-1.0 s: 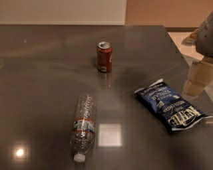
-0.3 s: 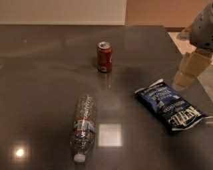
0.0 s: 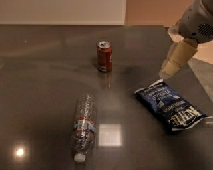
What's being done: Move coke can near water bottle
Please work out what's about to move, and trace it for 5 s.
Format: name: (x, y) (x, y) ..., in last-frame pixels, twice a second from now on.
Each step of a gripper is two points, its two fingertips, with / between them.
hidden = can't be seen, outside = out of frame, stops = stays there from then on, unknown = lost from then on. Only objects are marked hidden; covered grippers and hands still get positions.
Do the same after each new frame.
red coke can: (105, 57) (105, 57) (105, 57) (105, 57) (105, 57) (105, 57) (105, 57) (105, 57) (106, 57) (109, 63) (111, 69)
robot gripper: (163, 77)/(169, 31) (141, 68)/(152, 29) (121, 63)/(134, 31) (107, 61)/(119, 34) (99, 61)/(110, 37) (97, 63)/(105, 41) (98, 63)/(103, 44) (102, 58)/(104, 50) (104, 57)/(106, 49) (109, 64)/(109, 52) (113, 71)/(112, 56)

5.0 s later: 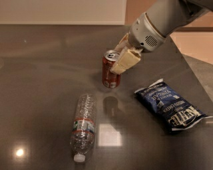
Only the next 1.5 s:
red coke can: (111, 69) (110, 80) (108, 88) (107, 93)
robot gripper: (113, 71)/(112, 56) (112, 82)/(110, 65) (111, 91)/(109, 73) (109, 96)/(107, 78)

